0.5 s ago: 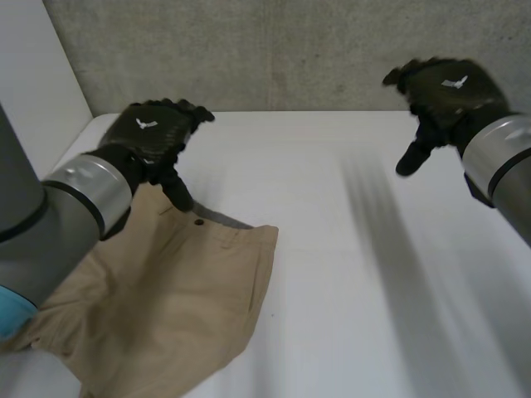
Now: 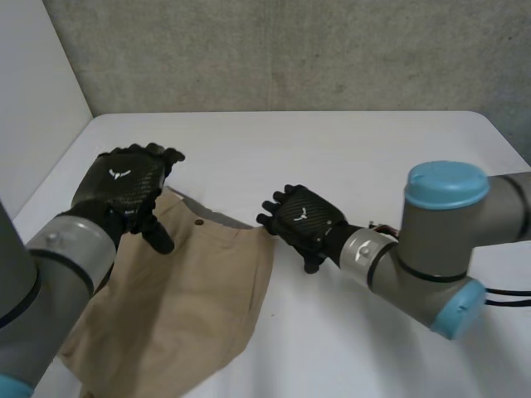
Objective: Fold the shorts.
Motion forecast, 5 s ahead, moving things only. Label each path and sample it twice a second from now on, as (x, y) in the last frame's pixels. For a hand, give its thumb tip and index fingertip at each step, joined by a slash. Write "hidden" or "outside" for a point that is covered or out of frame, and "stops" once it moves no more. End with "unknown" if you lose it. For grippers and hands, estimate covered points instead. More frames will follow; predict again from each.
khaki shorts: (145, 290) (148, 287) (152, 283) (178, 275) (297, 250) (295, 247) (292, 246) (278, 243) (265, 240) (254, 238) (257, 237)
left robot hand: (168, 250)/(183, 158) (161, 253)/(175, 160) (155, 257)/(168, 163) (156, 267)/(171, 171) (183, 302)/(210, 201) (248, 379)/(286, 295) (282, 367)/(314, 302) (242, 318)/(268, 263) (203, 269)/(223, 223) (172, 239)/(186, 199) (174, 274)/(185, 231)
right robot hand: (310, 270)/(258, 219) (295, 246)/(255, 205) (279, 222)/(252, 192) (292, 200)/(275, 180) (414, 189)/(405, 174) (418, 168)/(409, 147) (413, 177)/(403, 157) (393, 194)/(382, 173) (372, 211)/(362, 189) (357, 225)/(347, 203) (363, 223)/(354, 203)

